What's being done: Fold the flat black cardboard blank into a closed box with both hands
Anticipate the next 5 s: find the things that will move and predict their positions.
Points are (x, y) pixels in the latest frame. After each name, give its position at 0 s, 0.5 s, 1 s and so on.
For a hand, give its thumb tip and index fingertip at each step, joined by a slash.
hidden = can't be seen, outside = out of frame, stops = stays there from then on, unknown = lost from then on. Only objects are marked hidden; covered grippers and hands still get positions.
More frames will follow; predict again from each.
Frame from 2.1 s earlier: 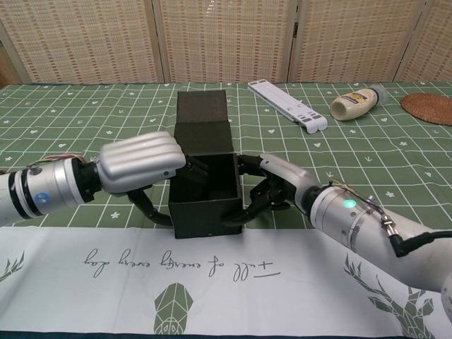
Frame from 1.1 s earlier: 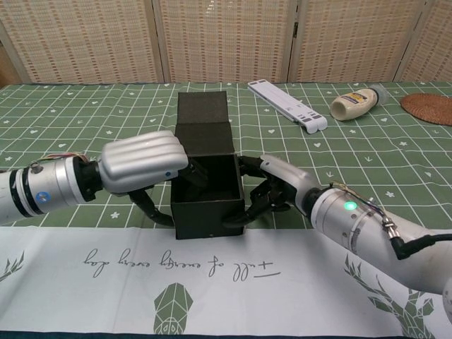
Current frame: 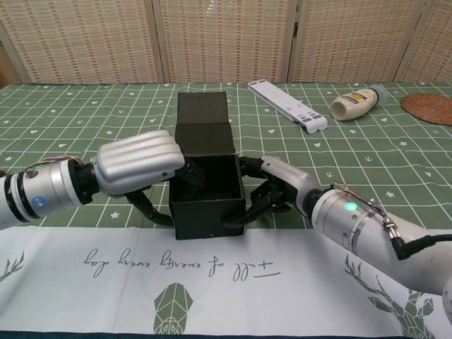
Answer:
black cardboard box: (206, 171) (206, 168) (206, 162) (206, 160) (206, 162) (206, 162) (206, 162) (211, 161) (218, 161) (223, 158) (225, 159)
left robot hand: (175, 222)/(204, 176) (165, 211)/(203, 150) (158, 205)/(202, 127) (153, 200)/(196, 112) (142, 198)/(173, 116) (128, 204)/(148, 136) (158, 206)/(168, 146) (181, 201)/(182, 143) (196, 203)/(188, 146) (203, 200)/(196, 151) (206, 198)/(197, 152)
right robot hand: (222, 222)/(235, 161) (220, 217)/(235, 158) (221, 208)/(235, 148) (224, 205)/(236, 144) (249, 172)/(256, 108) (298, 75)/(301, 26) (316, 64)/(325, 4) (329, 71)/(339, 8) (333, 79)/(343, 20) (333, 85)/(344, 27) (332, 89)/(343, 32)

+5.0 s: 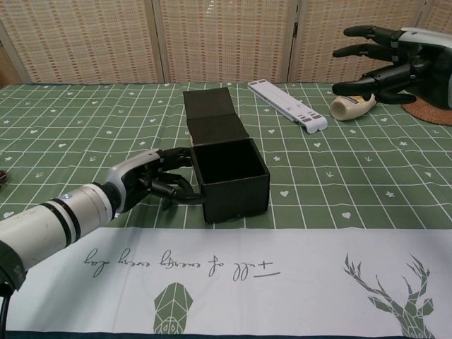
black cardboard box: (225, 159) (217, 141) (227, 140) (238, 136) (236, 151) (223, 168) (214, 174) (211, 171) (210, 173) (212, 179) (208, 172)
left robot hand: (206, 198)/(197, 152) (191, 181)/(184, 131) (186, 188)/(189, 125) (189, 203)/(197, 133) (192, 209)/(198, 144) (185, 201)/(186, 145) (180, 191)/(175, 143) (181, 187)/(171, 140) (181, 189)/(175, 136) (180, 195)/(180, 133) (171, 191)/(174, 129)
right robot hand: (332, 89)/(343, 32) (317, 117)/(325, 63) (282, 123)/(278, 78) (256, 118)/(246, 72) (232, 107)/(221, 58) (209, 119)/(199, 62) (200, 143)/(184, 76) (213, 161)/(178, 91) (224, 172)/(178, 105) (239, 178)/(187, 122) (238, 176)/(209, 145)

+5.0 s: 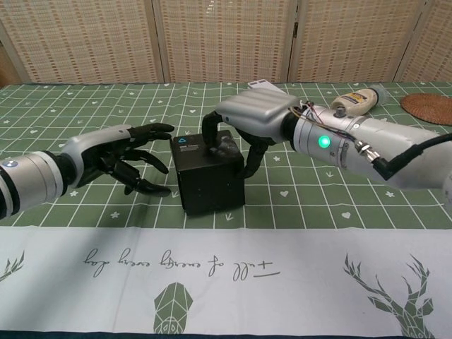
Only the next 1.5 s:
left robot hand: (171, 191)/(174, 129) (167, 189)/(171, 126) (134, 155)/(141, 82) (43, 128)/(54, 42)
right robot hand: (238, 176)/(209, 145) (239, 176)/(211, 148) (265, 130)/(240, 96) (407, 91)/(381, 49)

